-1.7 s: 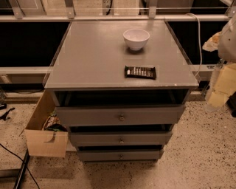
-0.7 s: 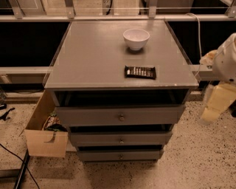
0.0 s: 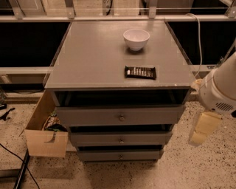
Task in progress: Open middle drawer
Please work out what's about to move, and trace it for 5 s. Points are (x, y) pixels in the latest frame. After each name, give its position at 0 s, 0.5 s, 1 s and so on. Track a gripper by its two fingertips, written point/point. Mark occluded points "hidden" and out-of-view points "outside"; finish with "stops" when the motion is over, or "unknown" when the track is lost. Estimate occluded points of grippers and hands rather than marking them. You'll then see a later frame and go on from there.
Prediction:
gripper: (191, 86)/(194, 144) (186, 97)/(190, 155) (182, 107)/(186, 164) (178, 117)/(181, 172) (175, 123)/(178, 176) (171, 127)/(175, 179) (167, 130)/(171, 179) (162, 131)/(166, 178) (159, 131)/(163, 175) (158, 131)/(160, 172) (157, 131)/(159, 172)

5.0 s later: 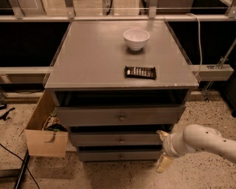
gripper: (157, 131)/(159, 172) (155, 133)/(157, 172) (152, 133)/(153, 170) (149, 130)/(150, 166) (147, 127)/(148, 163) (146, 125)/(147, 161) (146, 125)/(147, 160) (147, 127)/(148, 162) (148, 127)/(149, 163) (148, 128)/(151, 163) (149, 128)/(152, 164)

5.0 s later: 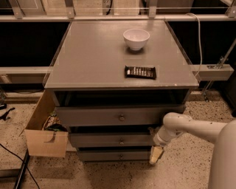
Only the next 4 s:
gray drawer with metal knob: (121, 137) (121, 138) (121, 139) (121, 140) (121, 142) (121, 143) (121, 144) (121, 145) (121, 147)
gripper: (149, 128)/(152, 164) (151, 129)/(154, 164) (153, 131)/(156, 165) (155, 134)/(159, 169) (156, 137)/(161, 172) (157, 139)/(163, 174) (157, 141)/(164, 175) (157, 144)/(168, 177) (157, 147)/(171, 179)

